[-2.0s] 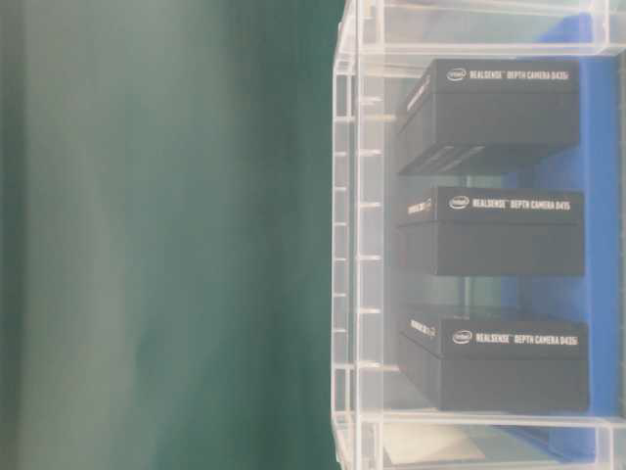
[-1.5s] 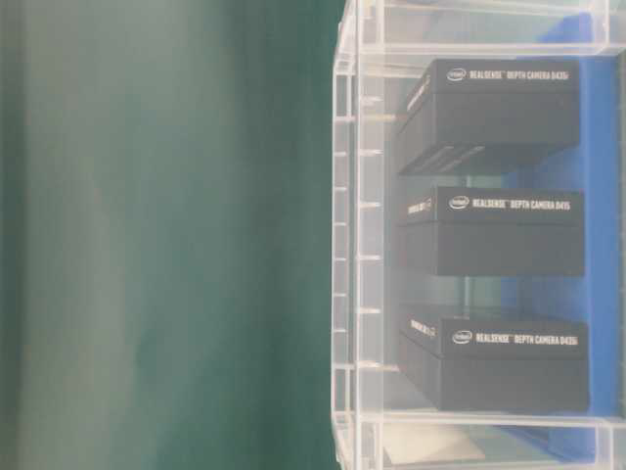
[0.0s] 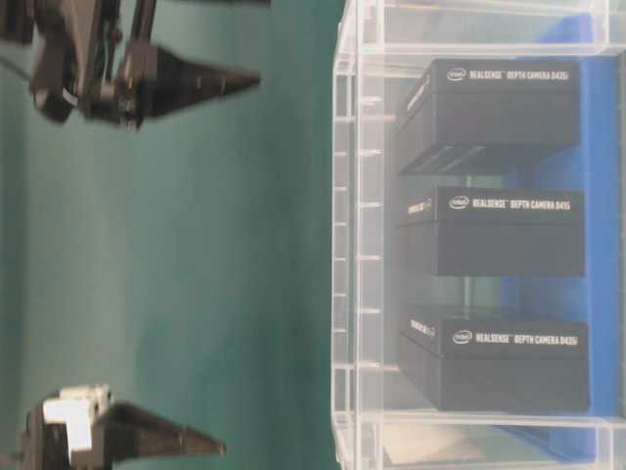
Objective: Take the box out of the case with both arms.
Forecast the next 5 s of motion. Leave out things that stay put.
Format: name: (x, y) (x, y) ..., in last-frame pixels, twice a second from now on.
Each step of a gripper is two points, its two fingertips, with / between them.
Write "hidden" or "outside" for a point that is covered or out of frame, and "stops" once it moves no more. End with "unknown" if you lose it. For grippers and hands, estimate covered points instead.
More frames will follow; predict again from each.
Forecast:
left gripper: (224, 448)/(229, 468) (234, 368)/(242, 436) (244, 325)/(252, 413) (252, 311)/(260, 398) (254, 301)/(264, 388) (254, 301)/(264, 388) (254, 301)/(265, 388) (268, 303)/(277, 390) (306, 305)/(312, 391) (367, 303)/(371, 389) (420, 304)/(423, 390)
right gripper: (260, 79)/(271, 1) (274, 144)/(284, 63) (281, 173)/(291, 90) (283, 174)/(293, 92) (284, 174)/(294, 92) (285, 174)/(295, 92) (286, 174)/(295, 92) (302, 170)/(309, 87) (338, 168)/(342, 85) (391, 175)/(395, 92) (434, 181)/(437, 99)

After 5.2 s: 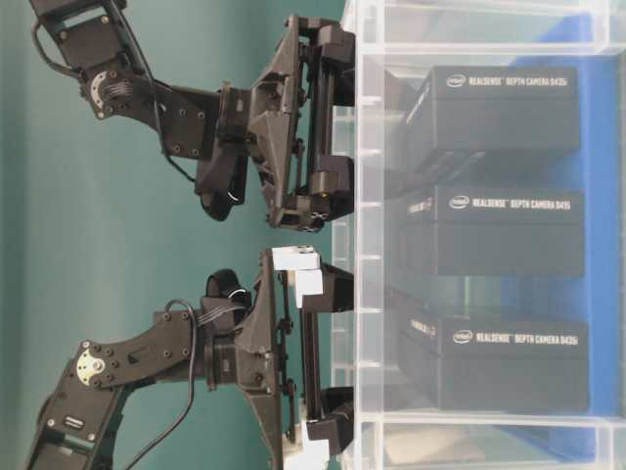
black RealSense D435i box: (490, 125) (489, 119) (488, 116) (466, 116) (374, 118) (282, 121) (196, 120) (173, 117) stops
black RealSense D435i box: (494, 355) (494, 358) (494, 358) (471, 357) (376, 349) (282, 342) (181, 343) (155, 345) stops
left gripper: (430, 307)/(435, 395) (434, 312)/(437, 391) (435, 313)/(438, 390) (413, 312)/(416, 388) (320, 304)/(324, 382) (226, 296)/(232, 376) (135, 300)/(142, 380) (112, 303)/(119, 383) stops
right gripper: (436, 183)/(440, 100) (435, 170)/(438, 93) (434, 164)/(437, 91) (414, 165)/(417, 92) (329, 168)/(334, 94) (245, 170)/(250, 96) (157, 167)/(164, 92) (136, 164)/(144, 89) stops

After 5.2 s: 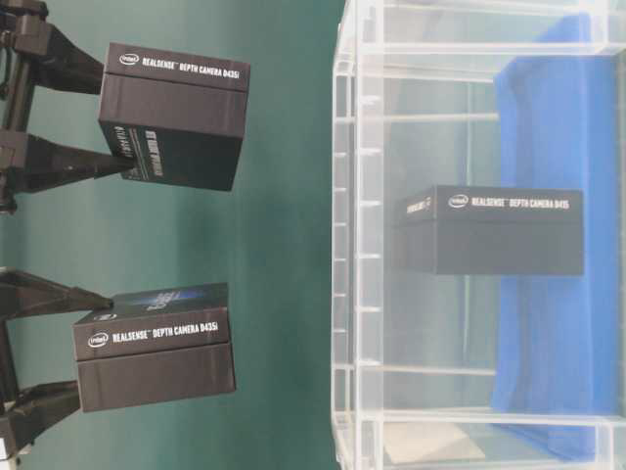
black RealSense D435i box: (173, 117) (170, 102) (138, 77) (105, 52) (88, 28) (83, 14) (83, 14) (83, 14) (130, 12) (249, 6) (472, 17)
black RealSense D435i box: (155, 346) (153, 353) (144, 386) (135, 418) (130, 441) (127, 451) (127, 451) (127, 451) (182, 455) (323, 465) (509, 468)
left gripper: (112, 304)/(119, 384) (109, 307)/(113, 393) (76, 330)/(80, 425) (43, 353)/(47, 457) (30, 372)/(34, 468) (29, 383)/(33, 468) (29, 383)/(33, 468) (29, 383)/(33, 468) (80, 391)/(83, 468) (208, 412)/(208, 468) (424, 444)/(423, 468)
right gripper: (136, 164)/(144, 89) (136, 152)/(142, 74) (83, 119)/(90, 43) (30, 87)/(38, 12) outside outside outside outside outside (187, 61)/(191, 0) (424, 72)/(428, 0)

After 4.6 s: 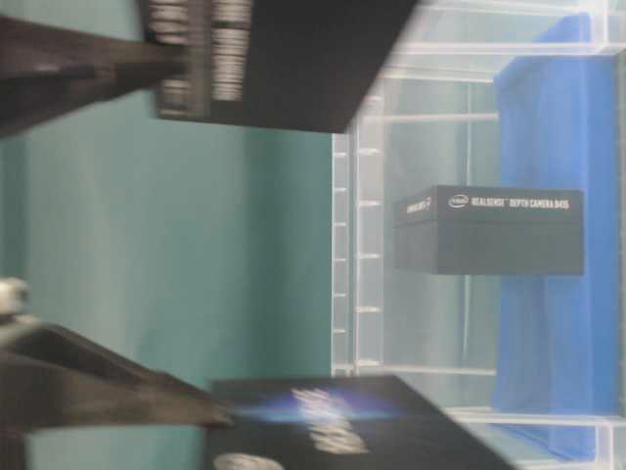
black RealSense D435i box: (272, 5) (520, 20) (580, 26) (594, 37) (608, 48) (616, 54) stops
black RealSense D435i box: (350, 467) (547, 468) (589, 462) (601, 445) (612, 427) (618, 416) stops
left gripper: (233, 416)/(233, 468) (470, 451)/(469, 468) (583, 438)/(584, 468) (587, 425)/(591, 468) (590, 411)/(598, 468) (540, 397)/(550, 468) (383, 377)/(392, 468) (150, 355)/(158, 468) (106, 359)/(113, 468) (61, 364)/(69, 468) (45, 406)/(53, 468)
right gripper: (187, 61)/(191, 0) (481, 75)/(485, 0) (566, 72)/(570, 0) (566, 79)/(571, 0) (566, 87)/(572, 0) (519, 89)/(525, 0) (377, 83)/(384, 0) (171, 80)/(179, 0) (132, 82)/(140, 0) (93, 83)/(101, 0) (79, 36)/(87, 0)

